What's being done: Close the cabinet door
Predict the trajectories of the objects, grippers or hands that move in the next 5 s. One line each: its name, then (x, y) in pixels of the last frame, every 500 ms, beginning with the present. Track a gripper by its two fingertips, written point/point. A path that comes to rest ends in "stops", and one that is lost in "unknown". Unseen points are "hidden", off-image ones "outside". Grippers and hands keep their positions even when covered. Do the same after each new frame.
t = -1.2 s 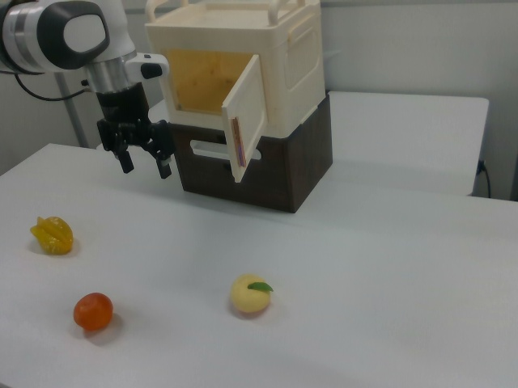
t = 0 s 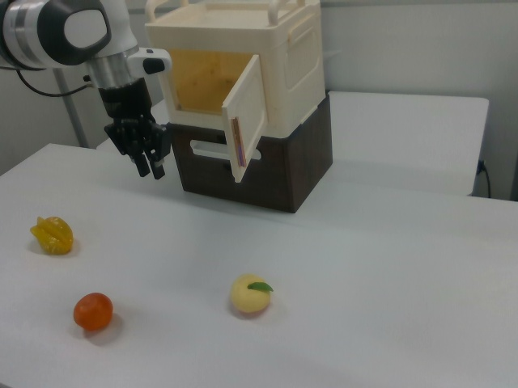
cream cabinet door: (246, 115) (246, 115) (246, 115) (246, 115) (246, 115) (242, 115) (237, 115) (217, 104) (206, 93) (214, 85) (215, 84)
black robot gripper: (145, 175)/(159, 177) (148, 159)/(158, 160) (158, 142)/(162, 142) (199, 121)/(204, 120) (241, 100)/(245, 99) (243, 96)/(247, 94) (232, 96)/(236, 94) (214, 92)/(218, 89) (203, 86)/(206, 82) (206, 78)/(210, 72) (191, 103)/(195, 99)

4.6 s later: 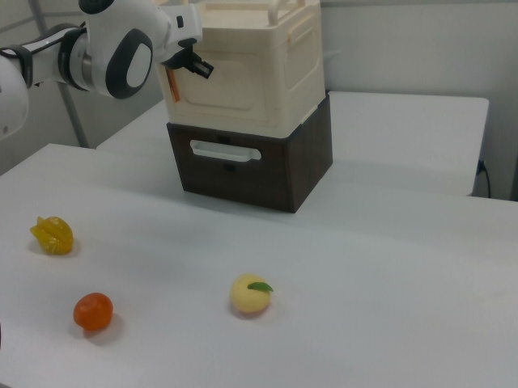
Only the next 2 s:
black robot gripper: (206, 77)/(210, 70) (189, 107)/(193, 103) (172, 137)/(176, 135) (155, 159)/(164, 159) (140, 166)/(160, 168)

